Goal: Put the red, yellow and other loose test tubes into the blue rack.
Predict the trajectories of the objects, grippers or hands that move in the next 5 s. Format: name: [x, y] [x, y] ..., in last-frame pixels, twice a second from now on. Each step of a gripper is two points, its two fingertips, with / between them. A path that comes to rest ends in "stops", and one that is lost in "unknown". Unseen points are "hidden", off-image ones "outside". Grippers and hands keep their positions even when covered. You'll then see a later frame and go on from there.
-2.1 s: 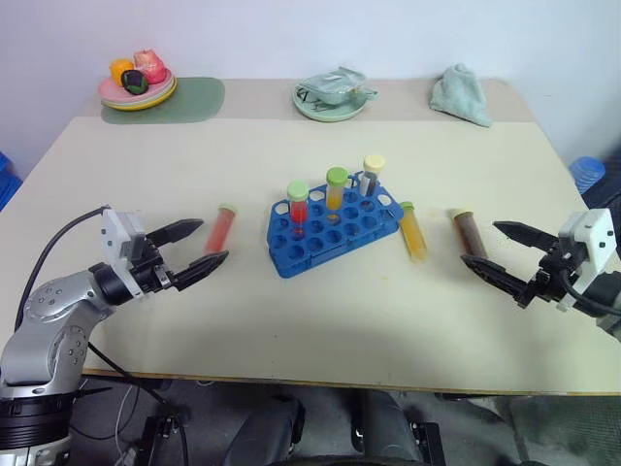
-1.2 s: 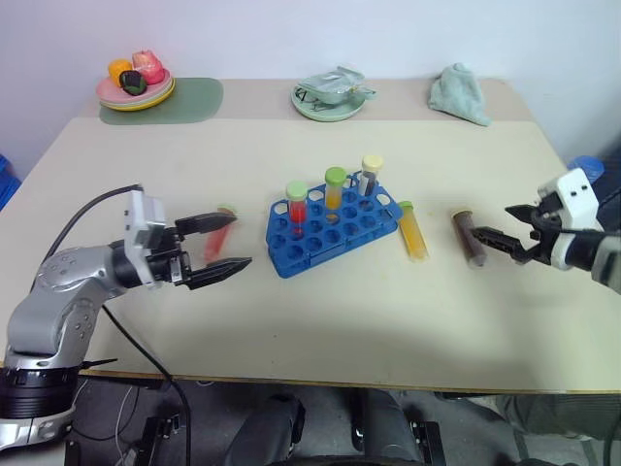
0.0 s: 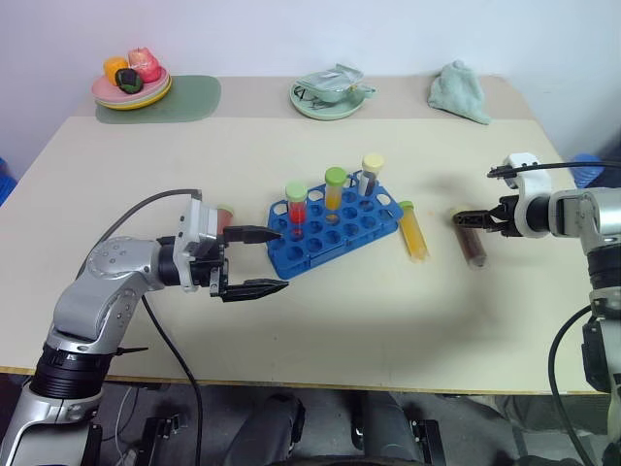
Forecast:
brown test tube with cream cap: [470, 238] [458, 233] [444, 226] [406, 201] [371, 174] [379, 177] [374, 178] [369, 183] [368, 192] [368, 199] [370, 200]
yellow test tube with green cap: [412, 232] [412, 232] [412, 231] [409, 230] [403, 228] [391, 224] stops
red test tube with light green cap: [217, 234] [217, 234] [217, 234] [217, 234] [215, 234] [204, 237] stops
left gripper: [282, 234]/[289, 283] [282, 234]/[290, 283] [282, 233]/[292, 283] [281, 231]/[291, 279] [276, 228]/[289, 272] [270, 228]/[285, 271] [268, 228]/[285, 271] [268, 230]/[284, 273] [269, 228]/[285, 271] [272, 225]/[288, 268] [275, 223]/[291, 265]
right gripper: [452, 219]/[472, 214] [438, 217]/[456, 208] [420, 215]/[438, 203] [388, 188]/[410, 176] [362, 153]/[387, 150] [372, 157]/[395, 158] [367, 156]/[390, 158] [360, 165]/[384, 165] [355, 170]/[389, 158] [369, 168]/[411, 145] [391, 190]/[426, 169]

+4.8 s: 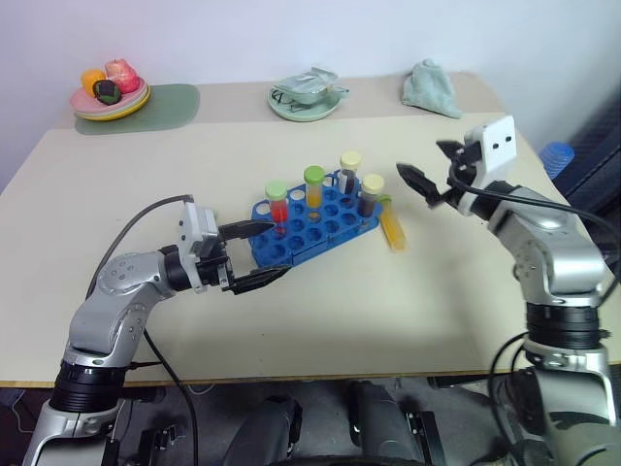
yellow test tube with green cap: [391, 223] [396, 224] [398, 221] [418, 217] [424, 209] [424, 202] [430, 208] [435, 213] [449, 239] [458, 255] [466, 263]
left gripper: [275, 224]/[290, 267] [277, 220]/[292, 263] [279, 222]/[296, 264] [280, 223]/[297, 266] [280, 224]/[297, 266] [279, 226]/[296, 268] [279, 227]/[296, 269] [279, 228]/[296, 270] [283, 227]/[298, 269] [291, 226]/[305, 268] [295, 226]/[309, 267]
right gripper: [396, 163]/[436, 142] [384, 229]/[410, 209] [381, 227]/[400, 200] [410, 228]/[425, 206] [410, 218]/[426, 197] [407, 209]/[423, 187] [413, 212]/[429, 192] [419, 214]/[435, 197] [430, 243]/[447, 223] [434, 267]/[451, 238] [442, 279]/[457, 242]

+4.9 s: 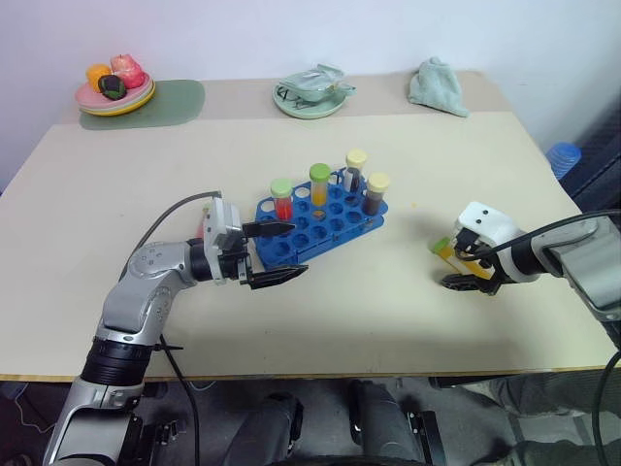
brown test tube with cream cap: [374, 199] [374, 199] [376, 200] [373, 199] [370, 199] [363, 199] [358, 200] stops
yellow test tube with green cap: [464, 264] [476, 257] [484, 253] [448, 252] [392, 220] [339, 176] [334, 187] [328, 195] [333, 195] [323, 202] [325, 198]
red test tube with light green cap: [207, 233] [207, 233] [208, 233] [206, 233] [204, 234] [200, 236] [195, 238] stops
left gripper: [295, 226]/[309, 267] [296, 227]/[310, 268] [297, 227]/[310, 268] [295, 228]/[309, 269] [290, 228]/[303, 268] [279, 228]/[293, 267] [258, 239]/[274, 276] [248, 243]/[265, 279] stops
right gripper: [441, 282]/[456, 245] [445, 270]/[458, 234] [455, 259]/[465, 228] [425, 253]/[439, 229] [375, 215]/[396, 199] [327, 164]/[357, 158] [323, 175]/[351, 172] [316, 184]/[343, 181] [320, 185]/[347, 183] [310, 194]/[338, 190] [313, 192]/[340, 185]

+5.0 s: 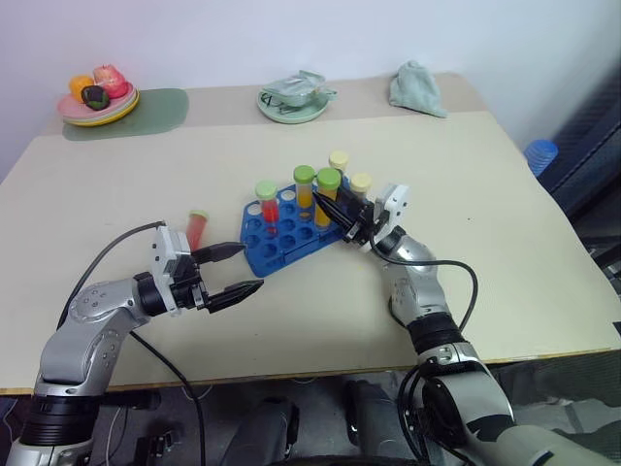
brown test tube with cream cap: [356, 200] [358, 199] [360, 198] [362, 197] [363, 198] [357, 197] [361, 198] [370, 199] stops
yellow test tube with green cap: [325, 198] [325, 205] [326, 212] [327, 215] [328, 215] [323, 215] [327, 215] [335, 215] stops
red test tube with light green cap: [194, 239] [194, 239] [194, 239] [194, 238] [194, 239] [202, 245] [217, 237] [266, 202] [301, 203] [310, 215] [310, 215]
left gripper: [246, 246]/[264, 282] [217, 220]/[244, 244] [187, 194]/[224, 206] [180, 187]/[211, 200] [192, 194]/[208, 217] [207, 216]/[216, 228] [222, 215]/[232, 222] [266, 177]/[281, 185] [301, 178]/[317, 190] [313, 192]/[328, 207] [310, 195]/[328, 222]
right gripper: [313, 192]/[340, 185] [319, 213]/[344, 193] [325, 234]/[349, 200] [330, 233]/[350, 188] [334, 219]/[350, 168] [336, 222]/[354, 172] [339, 227]/[357, 178] [355, 258]/[378, 214] [371, 280]/[400, 241] [376, 282]/[408, 244] [376, 282]/[408, 244]

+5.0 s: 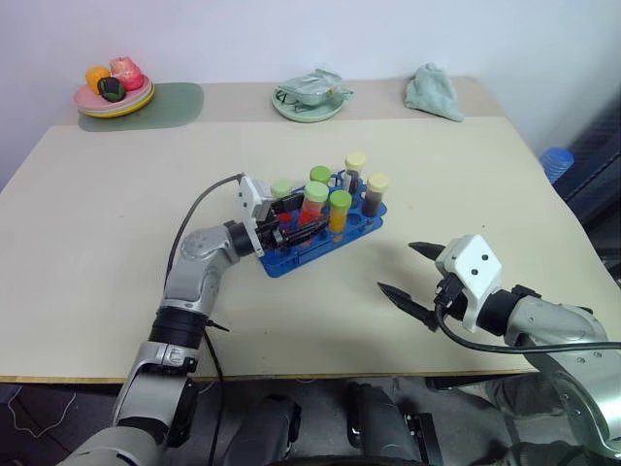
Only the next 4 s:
left gripper: [310, 195]/[328, 222] [305, 200]/[327, 232] [306, 203]/[325, 226] [305, 202]/[324, 219] [303, 200]/[324, 219] [305, 200]/[323, 217] [306, 200]/[323, 216] [306, 202]/[323, 216] [299, 209]/[316, 223]

